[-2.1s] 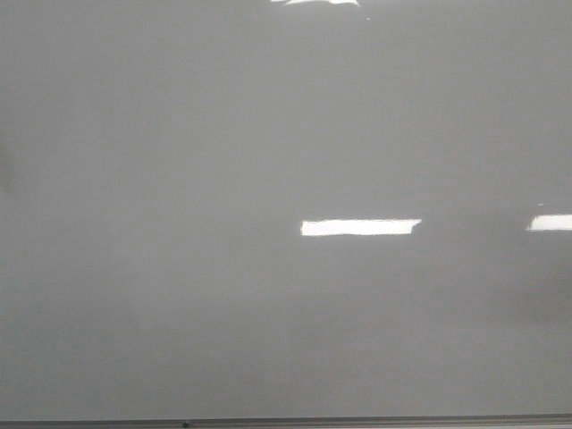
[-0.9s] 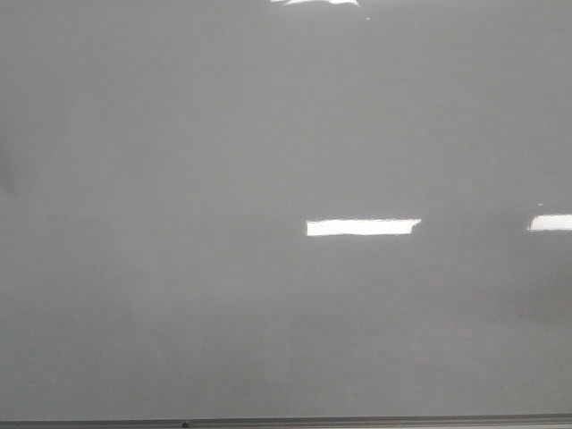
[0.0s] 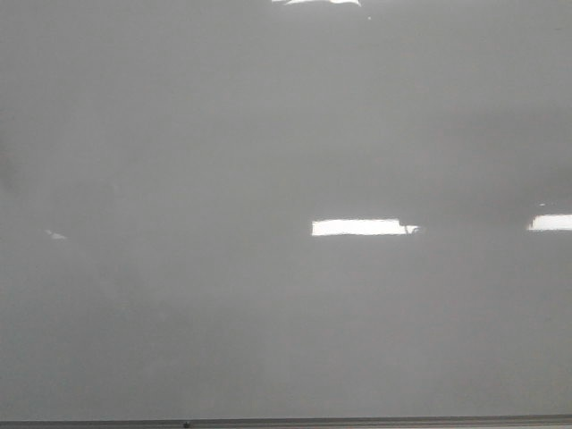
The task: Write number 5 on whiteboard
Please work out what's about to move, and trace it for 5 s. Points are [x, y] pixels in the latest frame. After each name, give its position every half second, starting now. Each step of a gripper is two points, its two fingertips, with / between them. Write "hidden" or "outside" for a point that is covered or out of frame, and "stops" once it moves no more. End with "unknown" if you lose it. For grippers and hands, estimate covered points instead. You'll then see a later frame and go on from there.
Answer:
black whiteboard marker with taped barrel: hidden hidden hidden hidden hidden hidden [123, 116] [141, 99] [167, 75] [192, 50] [199, 44]
left gripper: outside outside outside outside outside outside [101, 171]/[120, 150] [120, 154]/[140, 131] [147, 130]/[169, 103] [175, 106]/[198, 76] [183, 99]/[206, 68]

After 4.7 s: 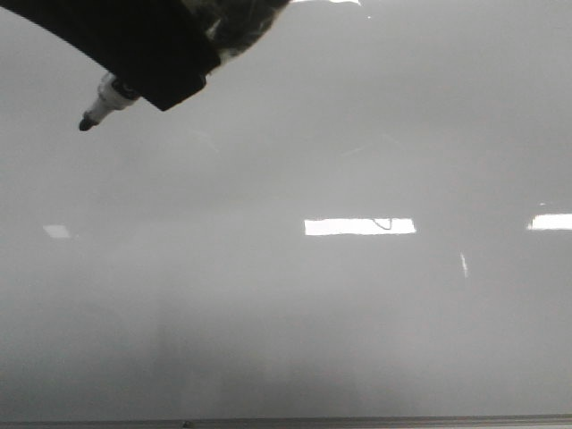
black whiteboard marker with taped barrel: [200, 43] [199, 46] [242, 100] [374, 89] [496, 66] [478, 53] [397, 11] [369, 0] [362, 10] [364, 61] [400, 140]
left gripper: [183, 98]/[207, 67] [182, 99]/[206, 69] [194, 100]/[219, 64] [158, 101]/[184, 67] [121, 101]/[147, 71] outside outside outside outside outside outside
right gripper: outside [287, 10]/[268, 1] [329, 76]/[287, 43] [451, 77]/[414, 42] [561, 63]/[536, 31] [540, 49]/[516, 23] [454, 0]/[438, 0] outside outside outside [428, 133]/[415, 116]

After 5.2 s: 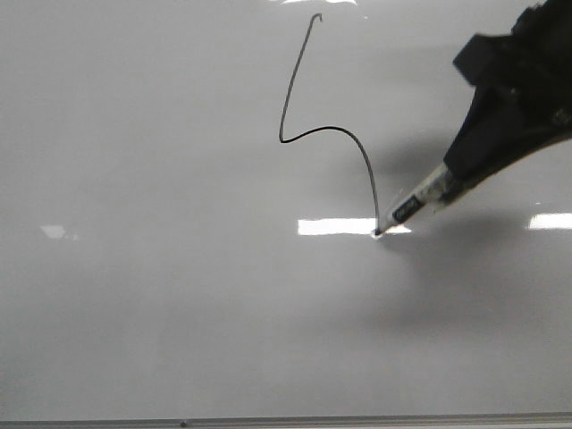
black whiteboard marker with taped barrel: [433, 189] [354, 150] [342, 11] [339, 9] [349, 8] [363, 0] [202, 0] hidden hidden hidden [9, 18]
right gripper: [461, 181]/[448, 164] [374, 223]/[357, 212] outside outside outside outside outside outside outside outside outside

